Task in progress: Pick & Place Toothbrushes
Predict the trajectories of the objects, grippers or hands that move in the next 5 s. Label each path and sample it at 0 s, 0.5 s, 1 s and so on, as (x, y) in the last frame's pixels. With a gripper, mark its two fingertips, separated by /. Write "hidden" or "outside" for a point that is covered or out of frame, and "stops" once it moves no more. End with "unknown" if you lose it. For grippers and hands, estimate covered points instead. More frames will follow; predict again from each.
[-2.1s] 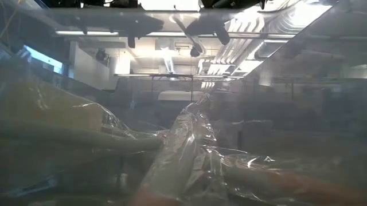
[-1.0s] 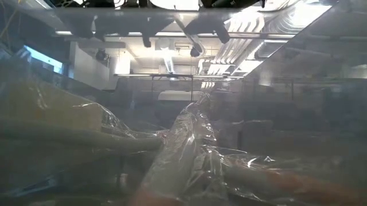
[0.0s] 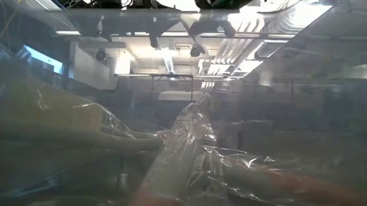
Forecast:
wrapped toothbrush: (192, 37) (191, 37) (190, 38) (190, 38) (188, 40) (184, 43) (180, 47) (170, 54) (144, 73) (130, 84) (128, 89)
robot's left gripper: (180, 19)/(180, 12) (181, 25)/(181, 19) (180, 22)/(181, 15) (180, 19)/(181, 18) (180, 19)/(180, 18) (180, 20)/(180, 18) (180, 20)/(180, 19) (165, 44)/(165, 44) (143, 59)/(143, 59) (128, 74)/(128, 73) (125, 85)/(126, 85)
robot's right gripper: (191, 32)/(191, 33) (186, 30)/(186, 30) (186, 31)/(186, 32) (186, 31)/(186, 32) (186, 31)/(187, 32) (186, 30)/(187, 32) (188, 19)/(195, 29) (218, 9)/(224, 16) (219, 31)/(227, 36) (218, 38)/(226, 43) (218, 38)/(226, 43)

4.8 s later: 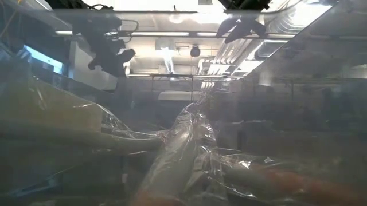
wrapped toothbrush: (127, 88) (129, 92) (131, 97) hidden hidden hidden hidden hidden hidden hidden hidden
robot's left gripper: (124, 78)/(125, 78) (127, 93)/(128, 93) (133, 92)/(135, 91) (141, 85)/(146, 83) (150, 77)/(155, 72) (153, 73)/(157, 67) (159, 60)/(164, 55) (156, 40)/(160, 33) stops
robot's right gripper: (218, 38)/(226, 43) (218, 38)/(226, 43) (218, 38)/(226, 43) (218, 38)/(226, 43) (218, 37)/(226, 43) (218, 37)/(225, 43) (215, 35)/(223, 42) (215, 34)/(222, 41) (212, 30)/(218, 37) (224, 42)/(231, 48) (258, 59)/(263, 62)

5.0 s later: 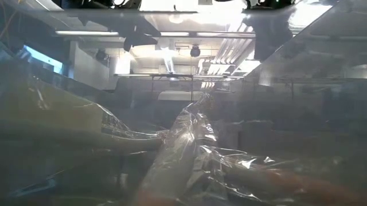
wrapped orange and white toothbrush: hidden hidden hidden hidden hidden hidden (243, 60) (225, 35) (203, 27) (198, 24) (198, 2)
robot's left gripper: (157, 42)/(160, 35) (157, 42)/(160, 35) (157, 42)/(160, 35) (157, 42)/(160, 35) (157, 44)/(160, 37) (157, 44)/(160, 37) (157, 44)/(160, 37) (157, 43)/(160, 36) (159, 40)/(160, 31) (157, 46)/(160, 39) (153, 55)/(157, 48)
robot's right gripper: (258, 59)/(263, 62) (288, 83)/(285, 86) (307, 118)/(301, 118) (313, 137)/(306, 134) (312, 143)/(309, 142) (290, 131)/(290, 131) (251, 73)/(251, 73) (221, 15)/(221, 16) (204, 10)/(204, 10) (199, 5)/(199, 6) outside

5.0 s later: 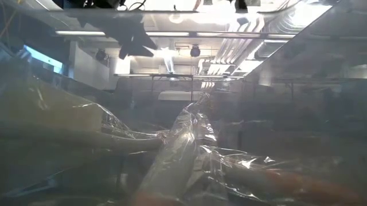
wrapped orange and white toothbrush: (198, 2) hidden hidden (175, 13) (199, 48) (237, 108) (252, 132) stops
robot's left gripper: (153, 55)/(157, 48) (148, 63)/(151, 57) (147, 64)/(151, 57) (146, 65)/(150, 58) (146, 65)/(150, 58) (146, 65)/(150, 59) (145, 66)/(149, 60) (145, 66)/(149, 60) (145, 66)/(148, 60) (143, 68)/(147, 62) (140, 71)/(143, 66)
robot's right gripper: outside outside outside outside (182, 27)/(183, 28) (174, 22)/(185, 40) outside/(195, 10) outside outside outside (252, 58)/(252, 58)

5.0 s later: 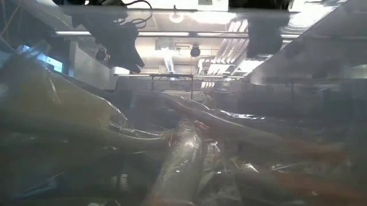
wrapped toothbrush: hidden hidden hidden hidden hidden hidden hidden hidden hidden (200, 97) (211, 77)
robot's right gripper: (252, 58)/(252, 58) (242, 74)/(242, 74) (206, 58)/(206, 58) (192, 73)/(192, 73) (199, 101)/(201, 102) (198, 113)/(206, 117) (203, 125)/(211, 128) (205, 133)/(212, 135) (206, 133)/(207, 134) (192, 104)/(193, 104) (200, 56)/(200, 57)

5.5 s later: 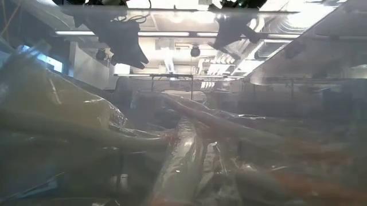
wrapped toothbrush: (224, 51) (239, 62) (244, 68) (244, 82) (243, 96) hidden hidden hidden hidden hidden hidden
robot's right gripper: (217, 48)/(217, 49) (234, 60)/(234, 60) (239, 66)/(240, 66) (236, 85)/(237, 85) (236, 94)/(237, 94) (239, 98)/(240, 98) (236, 97)/(242, 97) (230, 66)/(235, 67) (226, 32)/(230, 35) (221, 24)/(225, 29) (214, 14)/(217, 19)

